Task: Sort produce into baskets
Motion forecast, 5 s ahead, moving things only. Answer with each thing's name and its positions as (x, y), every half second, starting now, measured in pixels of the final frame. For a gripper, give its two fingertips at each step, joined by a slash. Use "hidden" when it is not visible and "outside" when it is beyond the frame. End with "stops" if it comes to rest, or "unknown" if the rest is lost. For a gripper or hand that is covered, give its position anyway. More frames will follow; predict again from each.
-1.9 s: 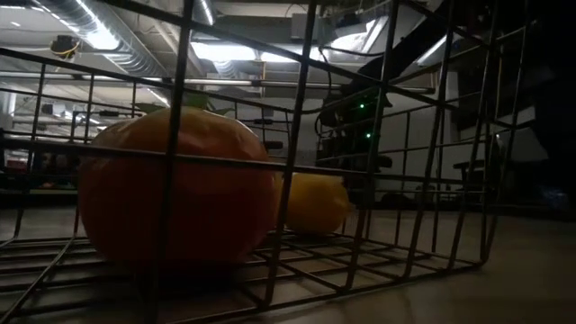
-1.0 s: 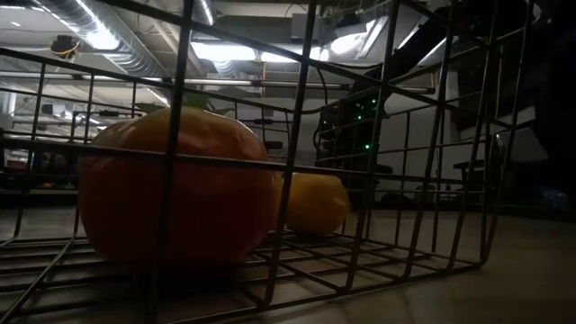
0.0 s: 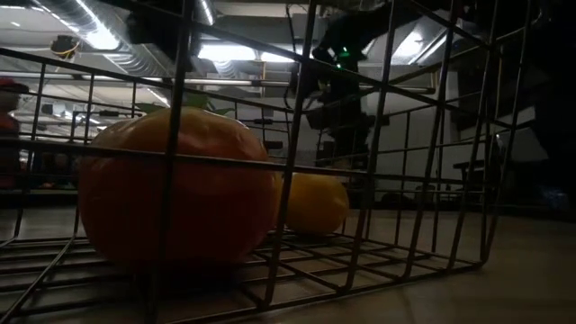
slender tan vegetable: (340, 167) (309, 144) (267, 120) (238, 105) (224, 96) (217, 93) (212, 87) (203, 77) (200, 72) (198, 69) hidden
left gripper: (183, 70)/(193, 71) (221, 73)/(234, 65) (234, 76)/(248, 63) (222, 78)/(237, 66) (205, 80)/(220, 72) (199, 81)/(215, 74) (182, 70)/(202, 60) (154, 71)/(166, 58) (174, 69)/(187, 58) (183, 68)/(195, 58) outside
right gripper: (340, 171)/(353, 173) (316, 149)/(327, 152) (278, 128)/(288, 131) (252, 117)/(261, 120) (239, 111)/(247, 114) (233, 108)/(241, 112) (230, 99)/(239, 105) (219, 89)/(228, 95) (210, 86)/(219, 91) (206, 85)/(215, 90) (213, 92)/(222, 97)

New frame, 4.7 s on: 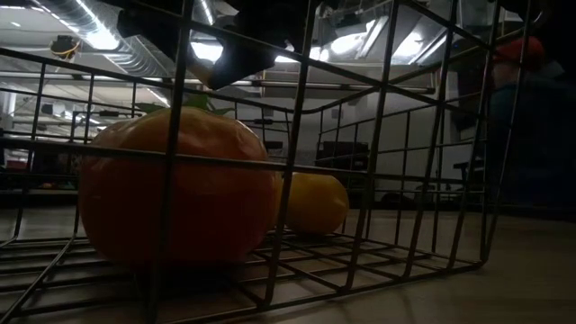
wire basket: (252, 157) (252, 157) (252, 157) (252, 157) (252, 157) (252, 157) (252, 157) (249, 157) (245, 157) (239, 157) (238, 156)
yellow lemon: (314, 203) (314, 203) (314, 203) (314, 203) (314, 203) (314, 203) (314, 203) (311, 203) (306, 202) stops
right gripper: (206, 85)/(215, 90) (218, 97)/(227, 102) (231, 110)/(240, 114) (244, 123)/(253, 126) (261, 138)/(270, 141) (279, 154)/(288, 156) (288, 170)/(300, 171) (293, 182)/(308, 182) (295, 191)/(315, 191) stops

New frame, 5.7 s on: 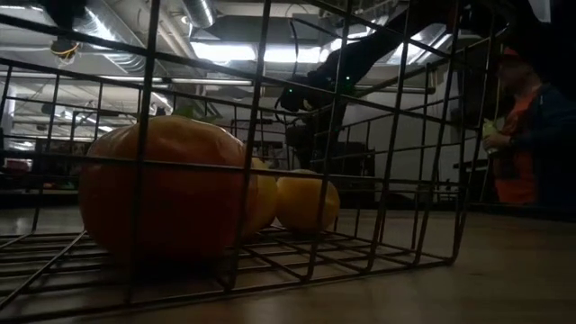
yellow lemon: (307, 202) (307, 202) (307, 202) (309, 202) (312, 202) (314, 202) (317, 202) stops
left gripper: (59, 50)/(70, 47) (202, 75)/(214, 77) (247, 122)/(264, 120) (256, 140)/(273, 136) (261, 150)/(277, 145) (266, 160)/(280, 155) (267, 167)/(283, 161) (268, 174)/(287, 168) (268, 180)/(288, 177) stops
right gripper: (297, 189)/(317, 189) (329, 177)/(346, 177) (340, 136)/(354, 134) (340, 116)/(353, 112) (338, 103)/(352, 97) (336, 90)/(350, 82) (335, 88)/(350, 81) (335, 82)/(351, 77) (339, 69)/(355, 63) (340, 67)/(355, 61) (344, 70)/(359, 64)

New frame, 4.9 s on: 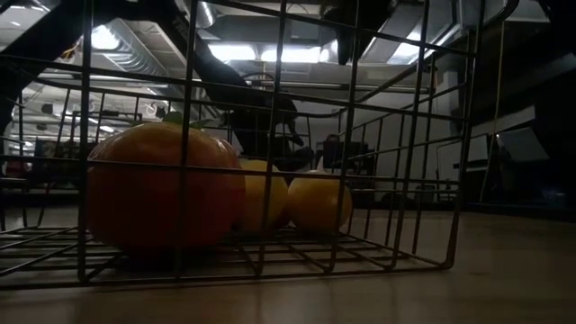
left gripper: (266, 182)/(286, 178) outside outside outside outside outside outside (59, 18)/(72, 20) (138, 62)/(157, 55) (202, 126)/(225, 120) (208, 157)/(231, 154)
right gripper: (342, 66)/(356, 59) (354, 87)/(369, 83) (366, 109)/(381, 106) (375, 126)/(392, 124) (375, 126)/(392, 124) (375, 126)/(392, 124) (375, 126)/(392, 124) (375, 126)/(392, 124) (357, 120)/(371, 120) (341, 120)/(352, 120) (332, 119)/(343, 118)

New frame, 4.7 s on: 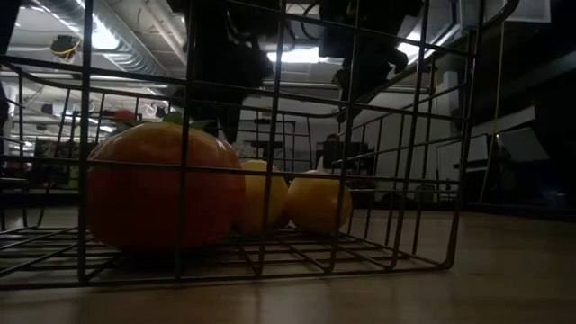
left gripper: (209, 148)/(232, 148) (207, 162)/(230, 158) (209, 162)/(232, 159) (220, 164)/(239, 160) (221, 180)/(241, 176) (221, 182)/(241, 178) (221, 180)/(240, 176) (220, 177)/(240, 174) (208, 155)/(229, 151) (141, 94)/(170, 92) outside
right gripper: (337, 122)/(348, 122) (328, 116)/(340, 115) (320, 113)/(334, 113) (320, 113)/(334, 113) (320, 113)/(334, 113) (320, 113)/(334, 113) (320, 113)/(334, 113) (320, 113)/(334, 113) (328, 111)/(341, 110) (359, 57)/(375, 54) (437, 51)/(453, 49)

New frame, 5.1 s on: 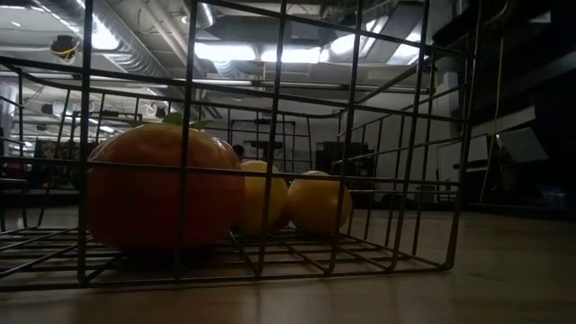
right gripper: (455, 54)/(470, 52) (477, 110)/(495, 108) (477, 123)/(495, 126) (473, 125)/(491, 129) stops

